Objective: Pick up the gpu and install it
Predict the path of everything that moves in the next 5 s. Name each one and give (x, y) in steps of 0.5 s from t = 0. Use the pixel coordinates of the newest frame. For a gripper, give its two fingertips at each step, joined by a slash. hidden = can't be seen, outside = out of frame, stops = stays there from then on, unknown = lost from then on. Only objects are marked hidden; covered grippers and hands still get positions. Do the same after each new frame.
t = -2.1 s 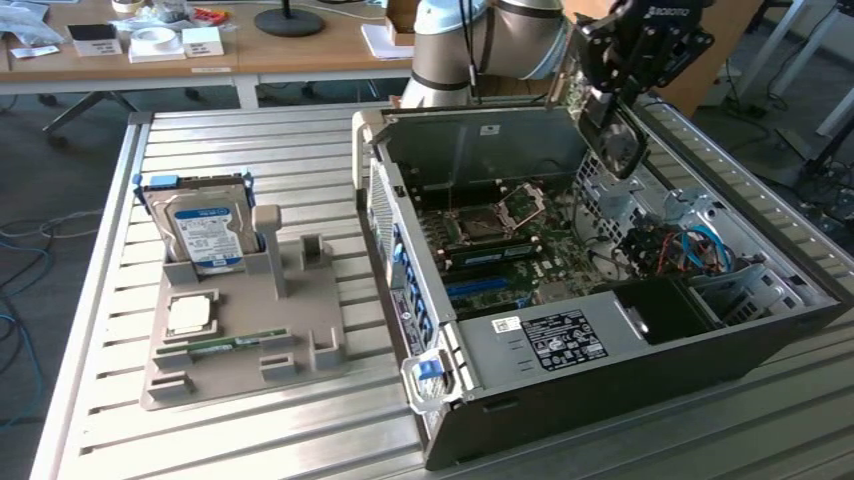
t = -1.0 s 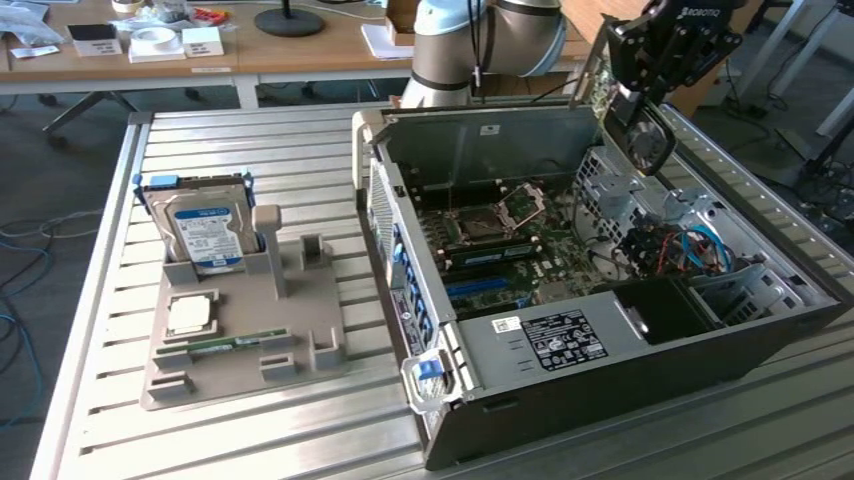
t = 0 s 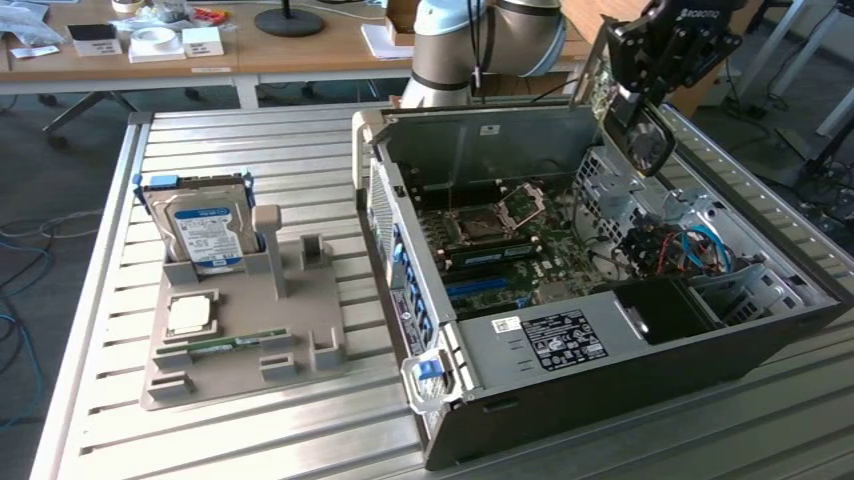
graphics card with black fan: (628, 113) (627, 116) (625, 118) (624, 120) (623, 122) (623, 122) (622, 123) (619, 122) (616, 121) stops

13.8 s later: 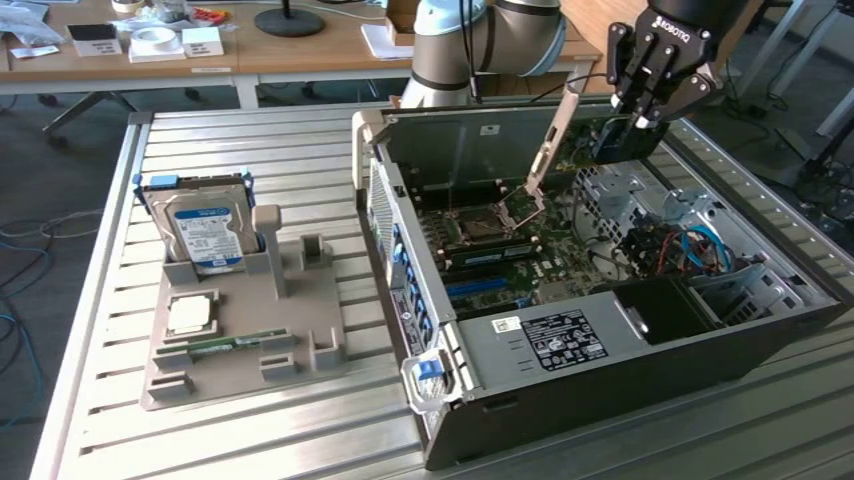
graphics card with black fan: (600, 139) (600, 139) (599, 140) (599, 140) (598, 141) (595, 144) (590, 148) (586, 152) (581, 156) (577, 160) (572, 164)
gripper: (614, 131)/(624, 140) (614, 131)/(624, 140) (614, 131)/(624, 140) (614, 131)/(624, 140) (614, 131)/(624, 141) (611, 134)/(621, 143) (606, 139)/(615, 148) (602, 144)/(610, 153) (600, 146)/(608, 155) (598, 149)/(606, 158) (588, 154)/(596, 164)

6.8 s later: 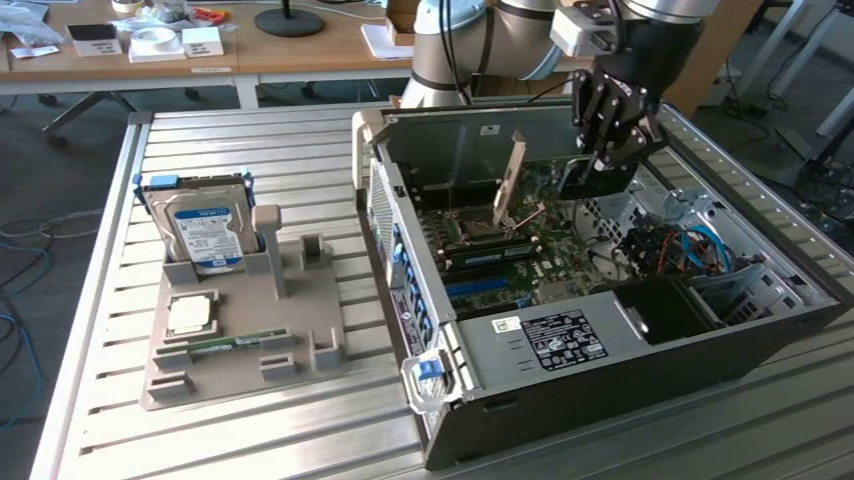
graphics card with black fan: (566, 179) (566, 184) (564, 187) (564, 187) (564, 187) (564, 188) (562, 191) (561, 196) (560, 197) (558, 201) (556, 204)
gripper: (581, 169)/(588, 178) (581, 174)/(588, 184) (579, 178)/(586, 188) (579, 178)/(586, 188) (579, 178)/(586, 188) (579, 179)/(586, 189) (578, 181)/(585, 191) (575, 187)/(582, 197) (575, 188)/(582, 198) (573, 191)/(580, 201) (571, 196)/(578, 206)

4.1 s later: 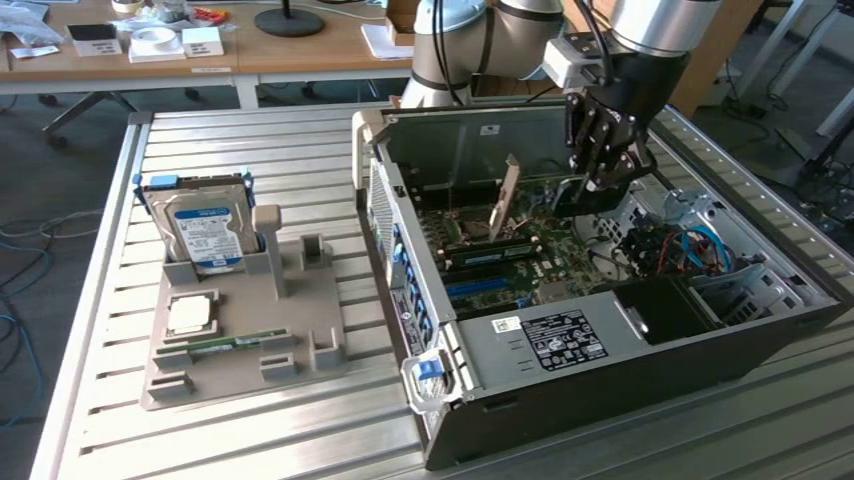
graphics card with black fan: (560, 197) (558, 202) (556, 205) (555, 205) (553, 209) (552, 211) (552, 212) (552, 213) (550, 215) (547, 218) (544, 223)
gripper: (575, 188)/(581, 198) (573, 192)/(580, 202) (570, 197)/(577, 207) (570, 197)/(577, 207) (569, 201)/(576, 211) (568, 203)/(575, 213) (568, 203)/(574, 213) (568, 204)/(574, 214) (567, 206)/(573, 216) (564, 208)/(571, 218) (561, 211)/(568, 221)

